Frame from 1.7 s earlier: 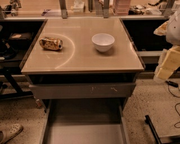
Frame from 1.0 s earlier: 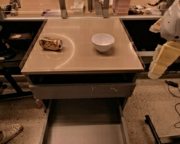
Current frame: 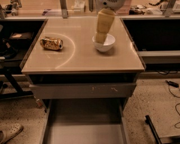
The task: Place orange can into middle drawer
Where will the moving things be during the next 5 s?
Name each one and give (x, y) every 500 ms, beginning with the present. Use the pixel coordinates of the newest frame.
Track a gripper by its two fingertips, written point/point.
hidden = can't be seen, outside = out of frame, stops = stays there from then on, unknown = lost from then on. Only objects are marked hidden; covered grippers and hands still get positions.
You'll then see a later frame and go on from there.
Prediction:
robot gripper: (98, 46)/(99, 7) (90, 43)/(91, 5) (77, 37)/(79, 2) (64, 32)/(68, 1) (57, 33)/(61, 3) (51, 36)/(55, 8) (49, 38)/(53, 12) (47, 42)/(51, 18) (43, 47)/(49, 26) (40, 50)/(47, 31) (39, 51)/(46, 33)

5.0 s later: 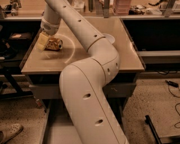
orange can: (51, 44) (50, 44) (48, 45) (48, 45) (51, 43) (50, 48) (50, 56) (50, 68) (51, 75) (52, 86) (55, 96)
robot gripper: (39, 51)/(46, 33) (40, 50)/(46, 35) (40, 50)/(45, 38) (41, 49)/(45, 39) (43, 46)/(48, 36) (43, 51)/(47, 41) (41, 59)/(46, 49) (40, 71)/(45, 60) (40, 77)/(46, 67) (41, 88)/(48, 79) (45, 97)/(51, 88)

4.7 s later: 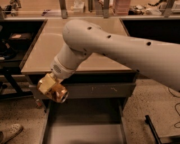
orange can: (53, 90) (56, 98) (59, 106) (63, 114) (68, 119) (68, 121) (71, 125) (74, 128) (75, 129) (75, 130) (76, 131)
robot gripper: (42, 92)/(48, 83) (46, 99)/(52, 91) (50, 107)/(56, 99) (54, 114)/(61, 107) (60, 119)/(67, 113) (61, 121)/(68, 115) (63, 124)/(71, 120) (67, 126)/(75, 122) (68, 127)/(76, 123) (69, 127)/(77, 124) (70, 127)/(78, 125)

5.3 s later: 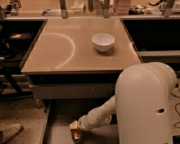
robot gripper: (70, 127)/(78, 126) (70, 127)/(79, 125) (71, 126)/(79, 125) (71, 125)/(79, 125) (68, 125)/(82, 124) (66, 124)/(85, 123) (66, 124)/(85, 123) (65, 123)/(84, 122) (66, 122)/(86, 122) (69, 121)/(89, 121) (74, 118)/(93, 119)

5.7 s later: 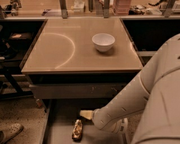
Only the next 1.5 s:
robot gripper: (80, 113)/(100, 115) (87, 110)/(105, 113) (93, 107)/(111, 110) (104, 113)/(122, 115)

